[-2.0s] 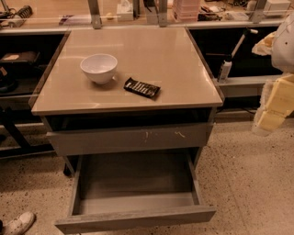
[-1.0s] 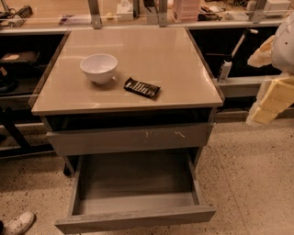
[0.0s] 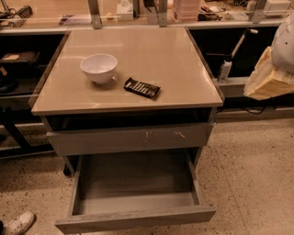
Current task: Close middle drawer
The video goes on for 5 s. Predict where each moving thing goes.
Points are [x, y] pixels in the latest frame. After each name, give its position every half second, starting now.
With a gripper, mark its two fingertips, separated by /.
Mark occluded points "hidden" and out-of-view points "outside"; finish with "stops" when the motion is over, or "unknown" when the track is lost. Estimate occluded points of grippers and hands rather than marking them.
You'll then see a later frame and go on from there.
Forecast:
robot gripper: [248, 95]/[246, 91] [242, 118]/[240, 114] [231, 155]/[229, 150] [222, 175]/[220, 171] [214, 196]/[212, 191] [204, 216]/[203, 211] [193, 233]/[192, 229] [190, 233]/[189, 232] [187, 233]/[186, 232] [184, 233]/[183, 229] [181, 231]/[181, 227]

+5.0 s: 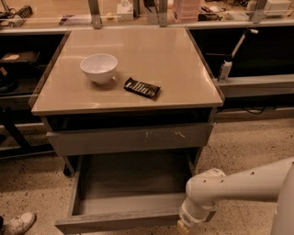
gray wooden drawer: [135, 189] [135, 189] [135, 188] [135, 186] [135, 184] [135, 181] [135, 180] [135, 180] [134, 179] [134, 178] [134, 176]
robot gripper: [181, 231]/[181, 227] [181, 227]/[180, 223] [180, 225]/[180, 222] [179, 226]/[180, 219] [174, 230]/[181, 212] [170, 233]/[182, 205] [171, 233]/[182, 206] [178, 228]/[180, 216] [178, 224]/[177, 217] [174, 219]/[173, 215] [170, 215]/[170, 212]

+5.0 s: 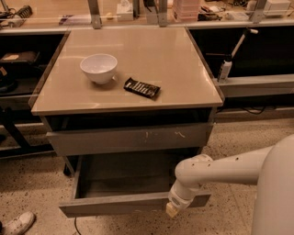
gray wooden drawer: [134, 176] [134, 176] [134, 176] [134, 169] [134, 169] [134, 169] [134, 169] [134, 169] [134, 169] [133, 167] [133, 166]
robot gripper: [170, 215]/[170, 212] [169, 218]/[170, 210] [165, 224]/[171, 203] [160, 228]/[173, 192] [161, 226]/[172, 196] [165, 220]/[171, 203] [170, 213]/[169, 210] [166, 209]/[166, 205] [163, 202]/[163, 199] [160, 197]/[159, 194] [159, 196]/[159, 193]

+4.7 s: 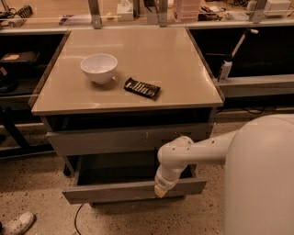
gray wooden drawer: [133, 166] [133, 166] [133, 163] [133, 157] [133, 156] [133, 156] [133, 156] [133, 156] [133, 156] [132, 154] [132, 152]
robot gripper: [159, 196]/[158, 192] [159, 196]/[159, 193] [156, 201]/[160, 186] [151, 208]/[161, 176] [150, 209]/[161, 175] [153, 205]/[160, 181] [159, 197]/[158, 193] [159, 192]/[158, 188] [156, 187]/[156, 183] [155, 185]/[154, 181] [152, 187]/[155, 176]

